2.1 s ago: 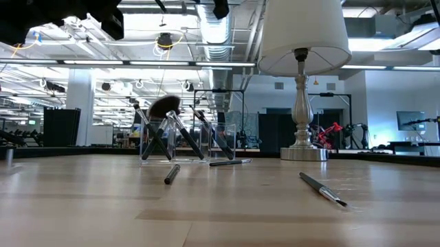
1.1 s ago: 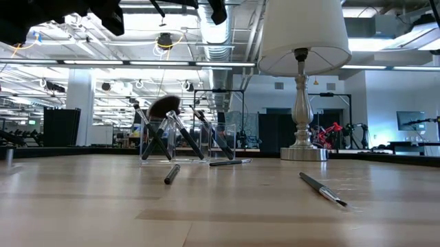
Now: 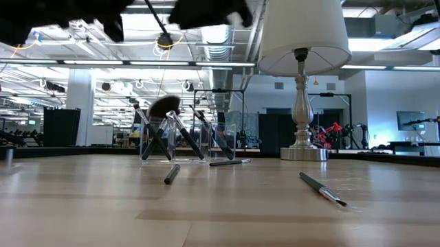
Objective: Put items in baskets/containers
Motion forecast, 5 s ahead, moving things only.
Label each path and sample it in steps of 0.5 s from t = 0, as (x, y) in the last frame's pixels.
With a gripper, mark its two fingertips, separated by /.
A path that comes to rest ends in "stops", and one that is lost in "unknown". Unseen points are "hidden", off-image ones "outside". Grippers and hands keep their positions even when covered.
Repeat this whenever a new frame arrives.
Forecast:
thin black makeup brush: (151, 7) (175, 95) (176, 111) (178, 124) stops
robot's left gripper: outside (174, 75)/(174, 75) (175, 89)/(175, 87) (167, 38)/(167, 33) (166, 34)/(165, 29) (166, 31)/(163, 25) (165, 35)/(162, 30) stops
robot's right gripper: (168, 21)/(177, 25) (209, 35)/(221, 40) (205, 40)/(218, 48) (253, 71)/(271, 85) (272, 134)/(295, 148) (224, 107)/(235, 108) (245, 138)/(248, 134) (251, 153)/(253, 150) (250, 161)/(250, 157) (247, 163)/(244, 161) (245, 161)/(239, 158)

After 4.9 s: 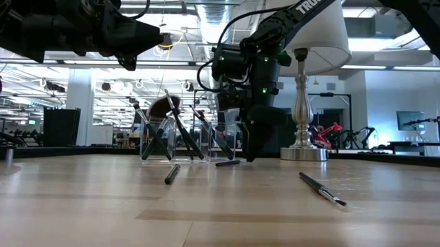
thin black makeup brush: (179, 125) (178, 125) (176, 125) (171, 128) (166, 131) stops
black eyeshadow brush: (234, 163) (233, 163) (233, 163) (237, 164) (242, 165) (244, 165) stops
bent-tip eyeliner brush: (322, 189) (322, 189) (322, 189) (322, 189) (322, 189) (322, 189) (322, 189) (322, 189) (322, 189) (322, 189) (303, 187)
clear acrylic brush holder: (188, 142) (187, 142) (184, 142) (178, 142) (172, 143) stops
robot's left gripper: (163, 37)/(159, 32) (163, 37)/(159, 32) (163, 38)/(159, 33) (163, 39)/(159, 33) (159, 33)/(154, 26) (155, 31)/(150, 23) (150, 31)/(143, 22) (151, 70)/(145, 63) (155, 54)/(148, 46) (156, 47)/(150, 39) (160, 50)/(155, 42)
robot's right gripper: (248, 162)/(244, 159) (240, 161)/(236, 158) (253, 169)/(251, 168) (268, 174)/(268, 172) (268, 174)/(267, 172) (268, 169)/(267, 166) (273, 181)/(273, 178) (258, 121)/(257, 119) (259, 109)/(260, 110) (253, 167)/(254, 166) (248, 183)/(250, 181)

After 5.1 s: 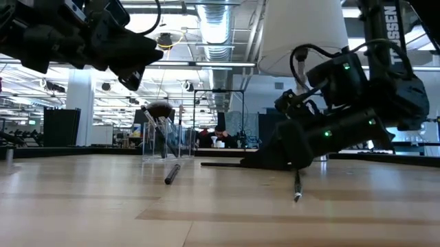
black eyeshadow brush: (247, 166) (247, 155) (213, 124) (199, 117) (186, 110) (179, 109) (173, 67) hidden hidden (175, 2) (175, 2)
bent-tip eyeliner brush: (298, 186) (310, 186) (308, 187) (306, 186) (305, 185) (306, 186) (308, 186) stops
robot's left gripper: (162, 53)/(157, 46) (160, 67)/(155, 60) (165, 100)/(160, 95) (163, 123)/(158, 120) (162, 125)/(158, 122) (163, 124)/(163, 124) (172, 109)/(171, 109) (163, 4)/(162, 3) (163, 12)/(163, 11) (167, 18)/(166, 17) (167, 19)/(166, 19)
robot's right gripper: (248, 182)/(249, 181) (252, 166)/(252, 165) (199, 121)/(199, 121) (176, 117)/(176, 117) (172, 108)/(172, 108) (172, 109)/(172, 109) (167, 38)/(171, 42) outside outside (208, 14)/(210, 21) outside/(173, 4)

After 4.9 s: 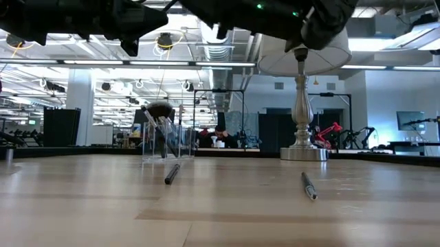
black eyeshadow brush: (175, 2) (175, 2) (175, 2) (174, 39) (173, 75) (171, 110) (170, 128) stops
bent-tip eyeliner brush: (309, 187) (309, 187) (307, 187) (308, 187) (309, 187) (309, 187) (309, 187) (309, 187) (309, 187) (306, 186) (296, 182)
robot's left gripper: (167, 19)/(166, 18) (166, 20)/(166, 19) (166, 23)/(166, 21) (167, 50)/(167, 45) (162, 61)/(165, 58) (162, 61)/(165, 58) (162, 61)/(165, 58) (163, 63)/(164, 60) (160, 48)/(155, 41) stops
robot's right gripper: outside/(179, 1) outside outside (183, 6)/(183, 6) (169, 69)/(169, 69) (166, 104)/(167, 104) (164, 102)/(169, 103) (197, 23)/(199, 29) (283, 56)/(270, 66) (302, 128)/(285, 131) (322, 202)/(301, 198)

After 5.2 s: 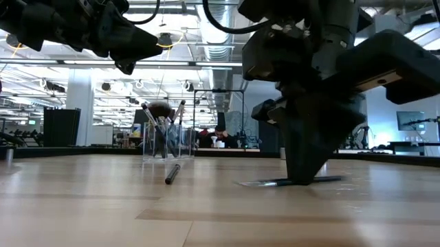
bent-tip eyeliner brush: (291, 181) (266, 179) (255, 178) (248, 178) (254, 177) (260, 177) (258, 172) (254, 135) (201, 41) (185, 16) (184, 15)
robot's left gripper: (161, 49)/(157, 42) (161, 50)/(157, 42) (161, 51)/(157, 44) (161, 51)/(157, 44) (162, 48)/(158, 40) (162, 47)/(158, 40) (162, 47)/(158, 39) (161, 44)/(156, 35) (160, 33)/(152, 24) (163, 8)/outside (164, 4)/outside
robot's right gripper: (309, 198)/(302, 197) (255, 184)/(254, 184) (241, 210)/(241, 206) (279, 192)/(275, 185) (303, 66)/(297, 70) (267, 140)/(260, 142) (265, 198)/(260, 196) (229, 117)/(229, 118) (184, 31)/(185, 32) (172, 9)/(172, 10) (171, 6)/(171, 7)

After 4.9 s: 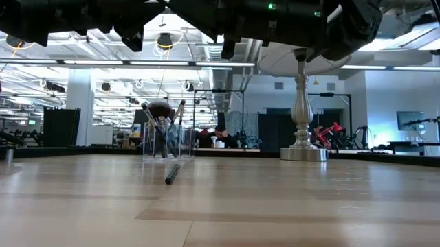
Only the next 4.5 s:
bent-tip eyeliner brush: (184, 14) (185, 16) (176, 42) (168, 68) (162, 100) (162, 125) (165, 132) stops
large fluffy powder brush: (159, 128) (159, 128) (159, 128) (159, 128) (160, 128) (165, 128) (169, 129) stops
robot's left gripper: (164, 6)/outside outside (166, 9)/(166, 9) (165, 47)/(165, 47) (162, 95)/(162, 95) (162, 113)/(163, 112) (167, 92)/(170, 90) (163, 41)/(163, 36) (156, 18)/(152, 10) (150, 9)/outside
robot's right gripper: (171, 6)/(171, 7) (171, 6)/(172, 8) (173, 48)/(177, 52) (208, 70)/(218, 76) (206, 66)/(217, 73) (205, 66)/(216, 75) (181, 91)/(194, 100) (158, 111)/(178, 117) (158, 90)/(178, 99) (164, 140)/(184, 145)

